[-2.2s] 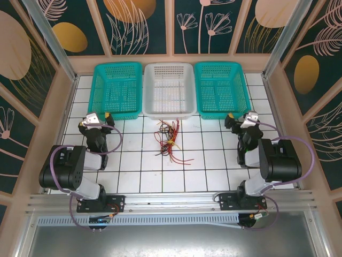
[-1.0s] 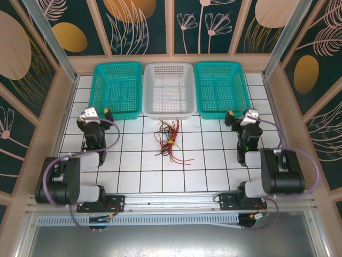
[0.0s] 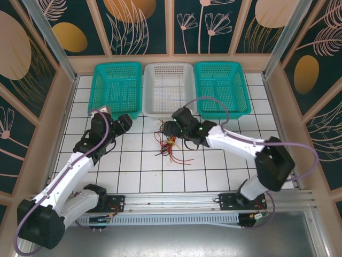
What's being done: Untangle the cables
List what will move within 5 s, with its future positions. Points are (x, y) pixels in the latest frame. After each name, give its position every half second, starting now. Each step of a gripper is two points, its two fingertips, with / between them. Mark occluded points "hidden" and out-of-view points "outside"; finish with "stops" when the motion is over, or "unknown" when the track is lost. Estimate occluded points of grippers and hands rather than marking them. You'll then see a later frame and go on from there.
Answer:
yellow cable: (170, 142) (170, 142) (169, 138) (160, 135) (152, 135) (148, 135) (150, 132) stops
red cable: (170, 139) (170, 139) (168, 136) (160, 132) (151, 130) (148, 131) (149, 126) (149, 123) stops
bundle of black, red and yellow cables: (169, 143) (169, 143) (168, 140) (160, 137) (153, 136) (149, 137) (149, 132) (150, 127) stops
robot's left gripper: (116, 125)/(127, 118) (124, 127)/(134, 121) (126, 130)/(139, 124) (139, 123)/(149, 118) (143, 121)/(150, 115) (147, 122)/(149, 119) (147, 114)/(147, 113) (148, 107)/(148, 107) (146, 108)/(145, 109) (146, 109)/(145, 109) (149, 110)/(148, 111)
robot's right gripper: (168, 128)/(184, 130) (168, 137)/(177, 138) (171, 135)/(172, 135) (156, 127)/(156, 127) (151, 127)/(151, 126) (144, 129)/(144, 129) (149, 126)/(162, 119) (172, 114)/(178, 112) (161, 121)/(162, 120) (158, 124)/(162, 121) (160, 121)/(164, 115)

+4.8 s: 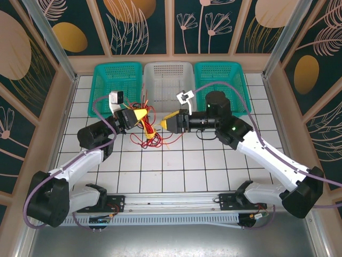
yellow cable: (150, 133) (153, 130) (153, 129) (154, 125) (158, 102) (141, 92) (140, 94) (143, 98) (147, 103) stops
red cable: (149, 124) (152, 120) (152, 119) (153, 116) (156, 96) (140, 90) (139, 94) (143, 98) (146, 102) stops
bundle of black, red and yellow cables: (150, 128) (152, 124) (153, 124) (154, 121) (159, 101) (143, 95) (142, 98) (145, 102) (148, 106) stops
robot's left gripper: (147, 110)/(147, 111) (153, 107)/(152, 107) (154, 106)/(153, 106) (154, 104)/(153, 103) (154, 83)/(153, 82) (125, 78)/(124, 77) (126, 104)/(126, 103) (128, 106)/(128, 105) (133, 100)/(133, 99) (134, 98)/(133, 96) (134, 97)/(133, 96)
robot's right gripper: (161, 123)/(164, 120) (160, 123)/(164, 118) (162, 124)/(164, 121) (164, 118)/(164, 118) (162, 119)/(162, 119) (158, 122)/(162, 121) (146, 135)/(153, 132) (151, 138)/(158, 135) (155, 122)/(159, 122) (148, 117)/(150, 117) (145, 113)/(146, 113)

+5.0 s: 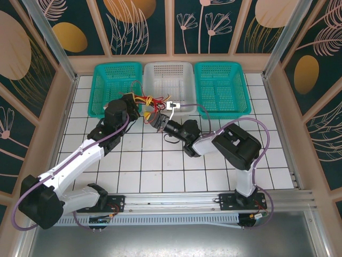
yellow cable: (148, 101) (148, 102) (145, 100) (150, 102) (157, 100) (155, 92) (148, 94) (161, 93) (154, 91) (159, 98) (167, 108)
red cable: (147, 101) (148, 100) (148, 98) (148, 103) (154, 98) (153, 86) (143, 92) (153, 102) (153, 86) (148, 97) (143, 115)
bundle of black, red and yellow cables: (149, 103) (149, 103) (149, 101) (148, 108) (155, 103) (155, 91) (144, 96) (153, 107) (154, 91) (150, 101) (144, 118)
robot's left gripper: (134, 97)/(133, 96) (134, 96)/(133, 95) (133, 91)/(132, 90) (127, 95)/(127, 94) (152, 89)/(152, 88) (139, 68)/(139, 67) (131, 84)/(131, 84) (149, 91)/(149, 91) (141, 70)/(140, 70) (120, 84)/(121, 83) (129, 106)/(130, 106)
robot's right gripper: (145, 113)/(146, 113) (147, 119)/(147, 119) (139, 119)/(139, 119) (150, 93)/(151, 93) (171, 91)/(171, 91) (152, 130)/(152, 130) (157, 102)/(157, 102) (194, 66)/(194, 66) (155, 117)/(155, 117) (151, 136)/(151, 136) (208, 69)/(208, 69)

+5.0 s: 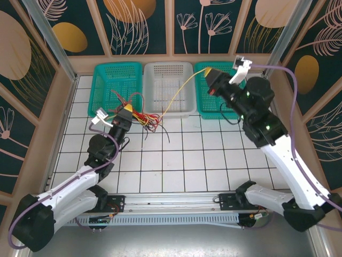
yellow cable: (167, 108) (174, 115) (162, 109) (157, 107) (158, 109) (159, 110) (179, 96) (211, 76) (250, 63) (194, 77) (178, 74)
red cable: (143, 115) (148, 130) (150, 127) (145, 128) (147, 131) (148, 134) (156, 134) (163, 136) (164, 145) stops
bundle of black, red and yellow cables: (144, 118) (149, 133) (151, 128) (145, 130) (145, 134) (145, 139) (148, 142) (152, 146) (155, 152) stops
robot's left gripper: (129, 106)/(129, 105) (138, 120)/(138, 120) (137, 132)/(142, 123) (127, 140)/(134, 128) (141, 152)/(143, 135) (130, 154)/(136, 137) (134, 141)/(134, 140) (125, 139)/(126, 139) (130, 140)/(136, 134) (129, 122)/(145, 114) (134, 82)/(152, 85)
robot's right gripper: (207, 70)/(207, 70) (210, 77)/(210, 77) (178, 80)/(179, 80) (172, 74)/(172, 74) (169, 81)/(169, 81) (174, 78)/(174, 78) (194, 65)/(194, 65) (256, 39)/(256, 39) (266, 27)/(266, 27) (213, 41)/(213, 41) (190, 41)/(190, 41)

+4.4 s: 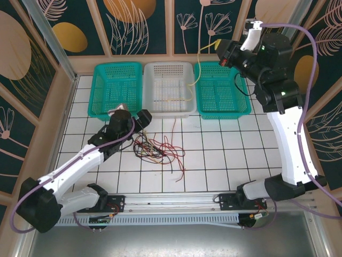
yellow cable: (197, 78) (181, 75) (166, 72) (151, 69) (144, 66) (137, 63) (130, 71) (124, 88) (121, 93) stops
bundle of black, red and yellow cables: (157, 152) (157, 152) (157, 152) (157, 152) (157, 152) (157, 152) (157, 152) (157, 152) (157, 152) (159, 152) (165, 153)
robot's left gripper: (134, 124)/(148, 114) (131, 91)/(149, 92) (146, 83)/(164, 88) (152, 82)/(164, 88) (155, 84)/(155, 84) (134, 75)/(134, 75) (117, 73)/(121, 73) (111, 78)/(125, 76) (127, 110)/(137, 107) (145, 133)/(153, 129) (149, 142)/(152, 140)
robot's right gripper: (218, 42)/(218, 42) (193, 41)/(193, 41) (174, 38)/(174, 38) (165, 40)/(165, 40) (165, 39)/(165, 39) (214, 56)/(233, 66) (220, 99)/(238, 108) (207, 110)/(227, 117) (162, 140)/(171, 139) (164, 134)/(164, 134) (174, 109)/(174, 109)

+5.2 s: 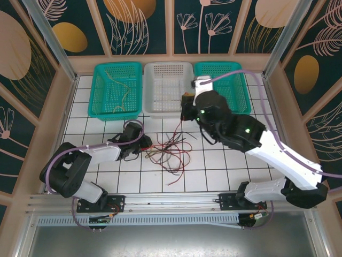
red cable: (170, 137) (170, 130) (169, 124) (169, 119) (170, 116) (170, 111) (166, 95) (163, 77) (162, 59) (187, 74) (212, 89)
bundle of black, red and yellow cables: (169, 154) (169, 149) (169, 143) (169, 139) (169, 139) (163, 142) (160, 147) (162, 152) (163, 157) stops
robot's left gripper: (147, 144)/(150, 142) (143, 125)/(152, 121) (153, 128)/(157, 127) (151, 127)/(155, 123) (150, 121)/(152, 119) (137, 130)/(137, 129) (135, 139)/(136, 134) (127, 137)/(133, 128) (124, 136)/(133, 129) (127, 142)/(136, 136) (128, 146)/(137, 140)
robot's right gripper: (184, 96)/(185, 96) (186, 88)/(186, 88) (179, 82)/(180, 82) (184, 80)/(184, 80) (184, 81)/(184, 81) (206, 72)/(206, 72) (201, 66)/(202, 66) (207, 49)/(207, 49) (210, 42)/(210, 42) (243, 50)/(243, 50) (225, 77)/(233, 82)

